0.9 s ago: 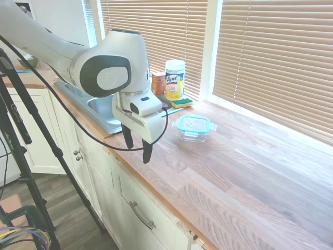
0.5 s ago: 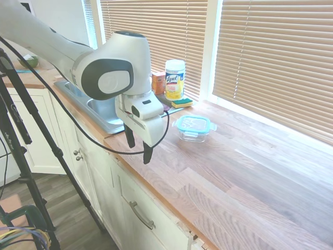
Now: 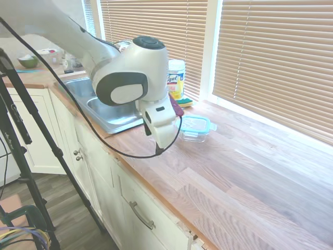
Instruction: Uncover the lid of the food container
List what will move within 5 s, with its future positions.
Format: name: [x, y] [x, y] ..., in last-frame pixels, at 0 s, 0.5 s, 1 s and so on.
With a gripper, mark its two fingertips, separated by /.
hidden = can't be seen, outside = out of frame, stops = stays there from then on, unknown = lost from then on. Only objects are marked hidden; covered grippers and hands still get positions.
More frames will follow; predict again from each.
clear lid with teal rim: [194, 124] [194, 124] [194, 124] hidden hidden hidden hidden hidden hidden [189, 114] [175, 109]
gripper: [159, 152]/[150, 135] [180, 137]/[174, 118] [194, 139]/[190, 120] [191, 141]/[187, 120] [189, 145]/[186, 124] [187, 143]/[184, 122] [187, 144]/[184, 126] [188, 139]/[187, 130] [189, 133]/[189, 132] [188, 119]/[188, 119] [177, 98]/[177, 98]

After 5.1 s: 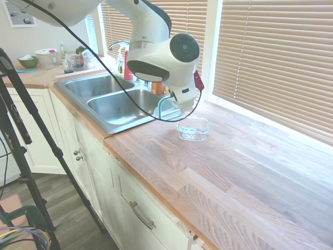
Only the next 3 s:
clear lid with teal rim: [171, 107] [164, 105] [162, 121] [153, 132] [146, 141] [149, 141] [150, 142]
gripper: [172, 95]/[172, 95] [166, 88]/[166, 88] [162, 102]/[162, 102] [145, 115]/[145, 115] [134, 126]/[134, 126] [138, 127]/[138, 127] [139, 126]/[139, 126]

